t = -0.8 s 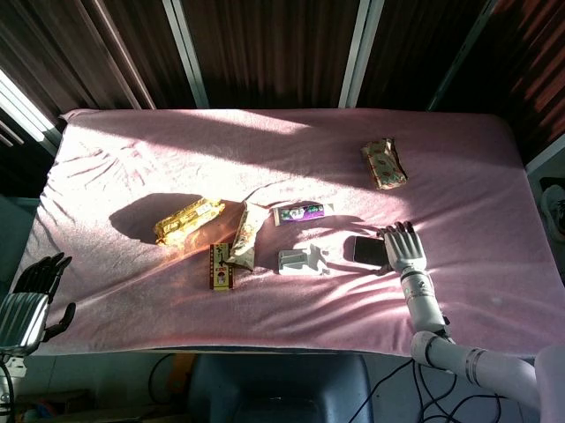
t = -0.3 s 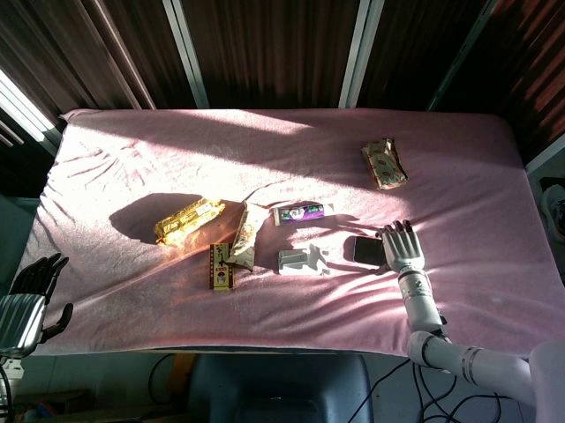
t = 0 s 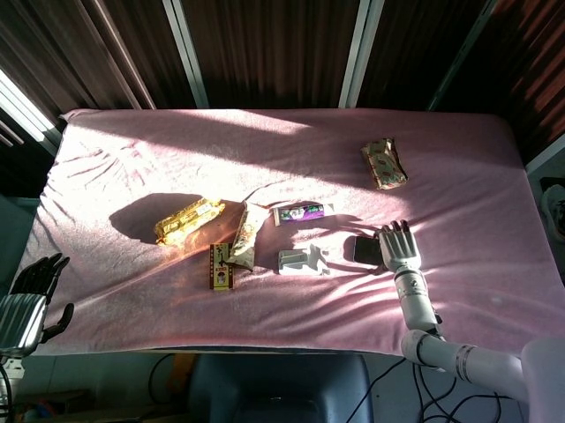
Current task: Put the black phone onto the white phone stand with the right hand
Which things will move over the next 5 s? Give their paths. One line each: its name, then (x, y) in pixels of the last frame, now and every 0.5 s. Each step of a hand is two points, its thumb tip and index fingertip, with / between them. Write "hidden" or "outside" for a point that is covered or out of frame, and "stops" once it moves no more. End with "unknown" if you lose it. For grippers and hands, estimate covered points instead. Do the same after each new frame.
black phone: (384, 252) (387, 256) (379, 260) (376, 256) (363, 243) (331, 243) (309, 246) (308, 246) (309, 249) stops
right robot hand: (373, 274)/(376, 232) (368, 272)/(374, 234) (362, 276)/(366, 240) (360, 272)/(365, 236) (343, 258)/(351, 223) (315, 257)/(322, 223) (296, 261)/(302, 229) (297, 261)/(302, 230) (298, 263)/(303, 232) (300, 267)/(306, 223) (314, 272)/(321, 216)

